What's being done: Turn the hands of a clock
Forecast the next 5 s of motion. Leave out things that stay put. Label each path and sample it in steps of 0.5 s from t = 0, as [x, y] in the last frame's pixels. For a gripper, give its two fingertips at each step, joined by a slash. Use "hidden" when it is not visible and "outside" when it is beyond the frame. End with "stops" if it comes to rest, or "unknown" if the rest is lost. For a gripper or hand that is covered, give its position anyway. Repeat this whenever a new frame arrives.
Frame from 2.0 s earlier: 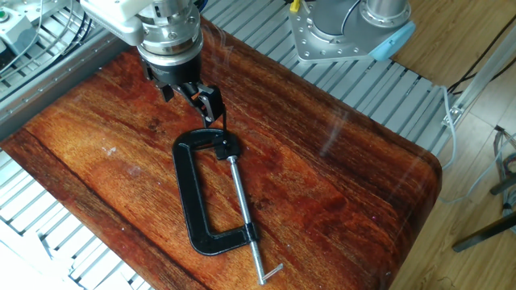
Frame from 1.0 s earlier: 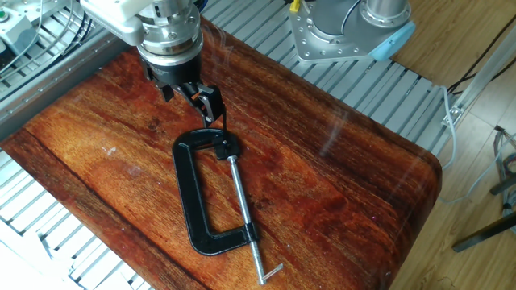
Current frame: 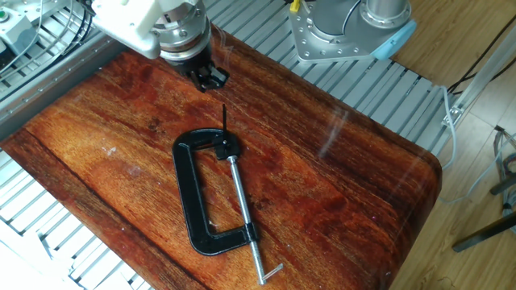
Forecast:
gripper: [203, 85]/[203, 85] [199, 86]/[199, 86] [193, 92]/[193, 92] [190, 97]/[190, 97] [187, 97]/[187, 96] [189, 97]/[189, 97] [197, 103]/[197, 102] [203, 99]/[203, 99] [206, 91]/[205, 91] [203, 92]/[203, 92] [202, 103]/[202, 103]

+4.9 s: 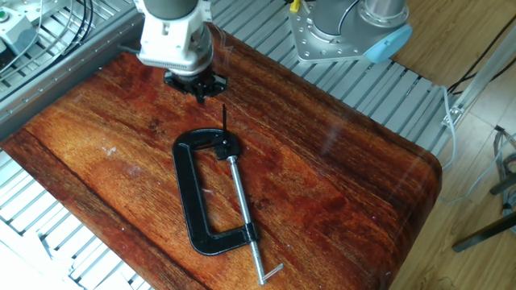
long black clock hand: [225, 124] [225, 124] [225, 124] [227, 124] [231, 125] [237, 127] [242, 130] [245, 133] [247, 136] stops
gripper: [203, 100]/[202, 100] [203, 107]/[203, 107] [212, 112]/[212, 112] [225, 113]/[224, 113] [233, 114]/[233, 114] [241, 115]/[240, 115] [246, 119]/[245, 119] [248, 126]/[248, 126] [247, 131]/[247, 131] [245, 133]/[244, 133] [243, 124]/[242, 124]

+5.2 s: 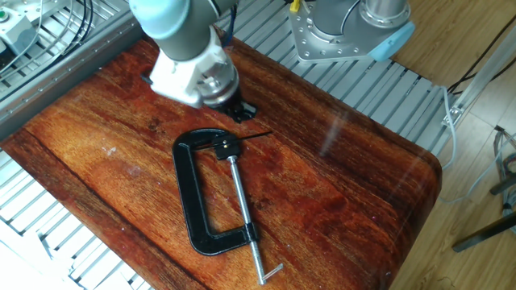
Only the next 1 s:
gripper: [239, 117]/[239, 117] [217, 113]/[216, 113] [196, 113]/[196, 113]

